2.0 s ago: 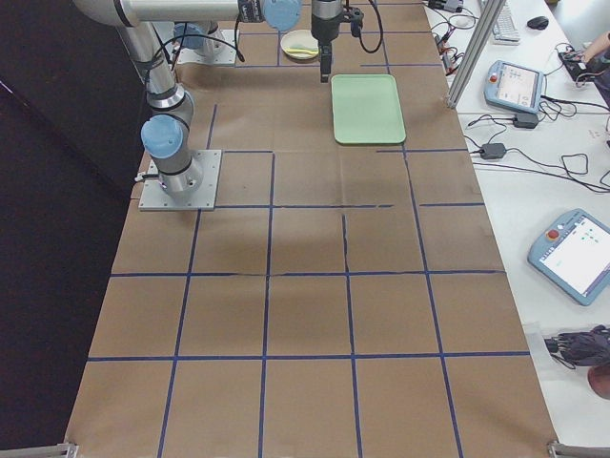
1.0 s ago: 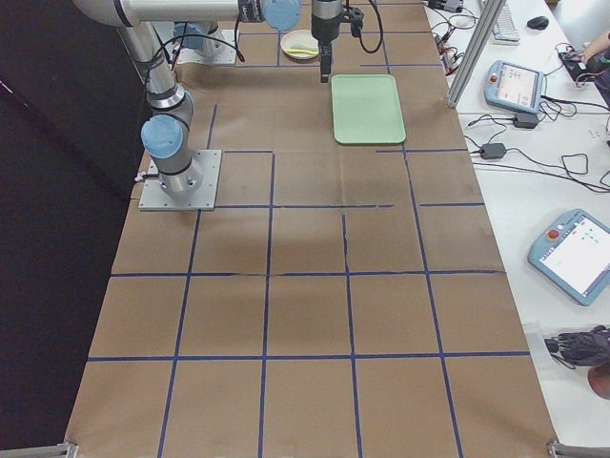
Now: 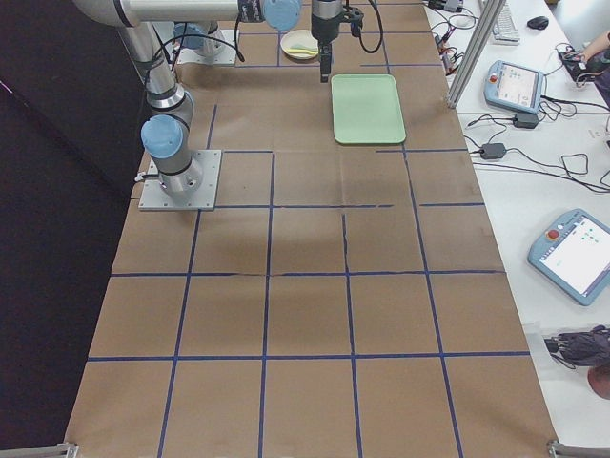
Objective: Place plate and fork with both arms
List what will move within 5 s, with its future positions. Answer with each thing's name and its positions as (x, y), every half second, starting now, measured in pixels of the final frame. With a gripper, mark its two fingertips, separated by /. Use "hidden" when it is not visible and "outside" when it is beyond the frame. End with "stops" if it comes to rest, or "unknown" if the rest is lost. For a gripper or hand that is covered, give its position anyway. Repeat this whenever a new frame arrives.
robot's left gripper: outside outside outside outside outside/(306, 4) (305, 15)/(306, 19) (311, 26)/(310, 27) (309, 29)/(308, 30) (307, 33)/(306, 33) stops

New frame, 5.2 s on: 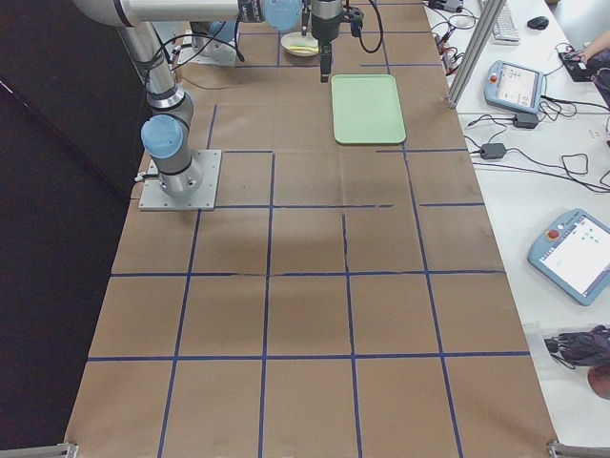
white round plate: (301, 44) (309, 44) (324, 49) (355, 68) (371, 86) (379, 97) (378, 100) stops
yellow plastic fork: (303, 49) (311, 48) (326, 53) (357, 73) (373, 91) (380, 102) (379, 105) stops
pale green spoon: (304, 44) (312, 43) (327, 48) (357, 67) (373, 84) (380, 95) (379, 97) stops
robot's left gripper: (304, 35)/(304, 35) (309, 33)/(309, 33) (321, 37)/(321, 37) (348, 55)/(349, 55) (371, 75)/(371, 75) (370, 85)/(370, 85) (368, 85)/(369, 86) (363, 59)/(366, 65) (341, 5)/(341, 15) outside outside
robot's right gripper: (323, 63)/(324, 82) (323, 63)/(324, 82) (324, 63)/(324, 82) (323, 63)/(324, 82) (324, 63)/(324, 82) (323, 63)/(324, 82) (324, 63)/(324, 82) (323, 63)/(324, 82) (324, 61)/(325, 80) (332, 61)/(333, 80) (353, 60)/(356, 79)

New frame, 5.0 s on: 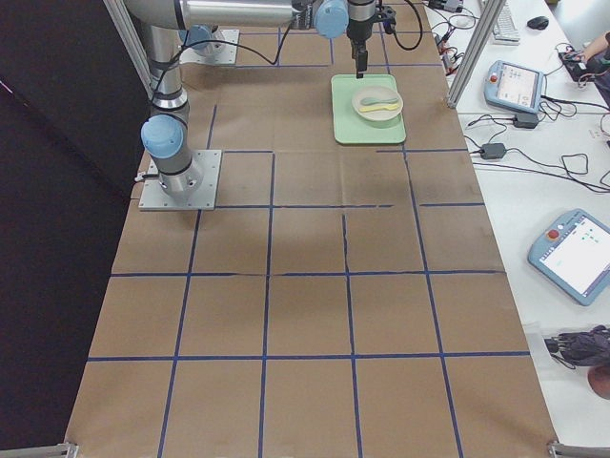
robot's right gripper: (355, 60)/(358, 79) (376, 67)/(380, 84) (378, 80)/(382, 94) (380, 92)/(384, 105) (378, 100)/(382, 111) (376, 103)/(378, 111) stops

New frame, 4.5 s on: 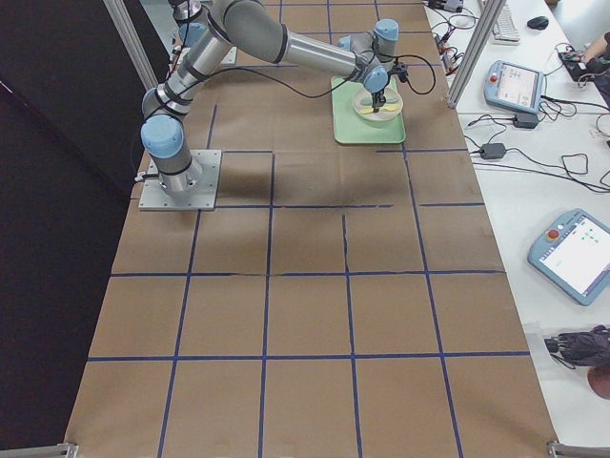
yellow plastic fork: (379, 109) (381, 106) (382, 105) (383, 106) (382, 111) (376, 129) (377, 134) stops
robot's right gripper: (375, 109)/(376, 112) (376, 107)/(377, 110) (377, 100)/(378, 103) (376, 97)/(377, 100) (377, 111)/(377, 114) (372, 129)/(372, 132) (372, 132)/(372, 135) (374, 129)/(374, 136) (369, 111)/(371, 127) (350, 90)/(352, 107) (328, 70)/(329, 88)

